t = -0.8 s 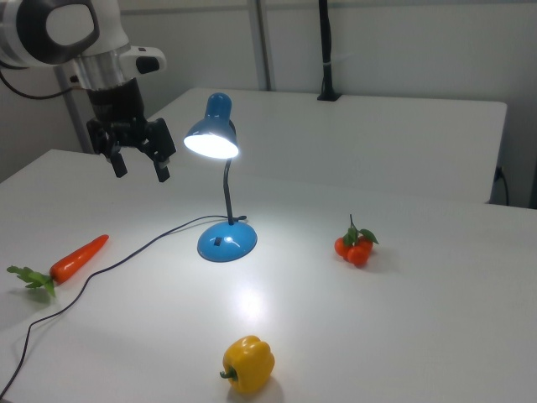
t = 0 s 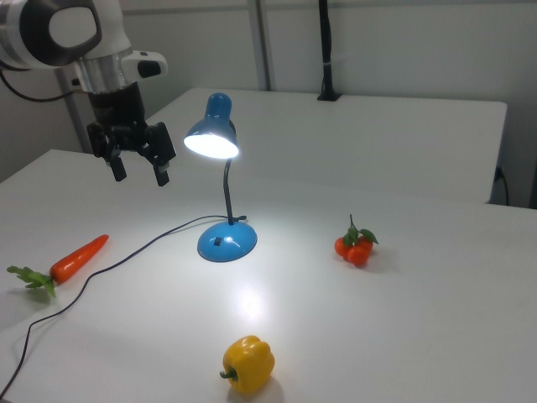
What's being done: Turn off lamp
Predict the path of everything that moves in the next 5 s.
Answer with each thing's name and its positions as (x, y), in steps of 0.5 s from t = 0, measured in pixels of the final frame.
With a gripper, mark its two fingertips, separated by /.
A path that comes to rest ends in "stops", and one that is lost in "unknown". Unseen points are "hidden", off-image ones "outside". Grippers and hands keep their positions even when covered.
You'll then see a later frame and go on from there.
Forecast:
robot gripper: (121, 179)/(164, 184) (132, 186)/(157, 188) (143, 193)/(151, 192) (162, 209)/(167, 208) (184, 227)/(188, 226) (202, 243)/(206, 242) (208, 243)/(212, 242) (215, 243)/(218, 242) (216, 243)/(219, 242) (216, 246)/(219, 244) (208, 255)/(211, 253)

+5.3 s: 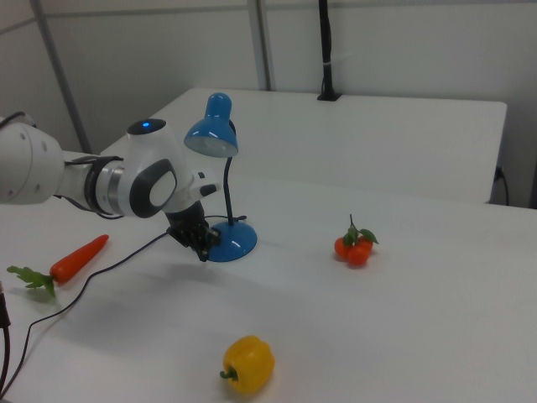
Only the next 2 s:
robot gripper: (202, 260)/(206, 259) (176, 224)/(180, 223) (149, 188)/(154, 187) (140, 178)/(166, 180) (134, 173)/(173, 176)

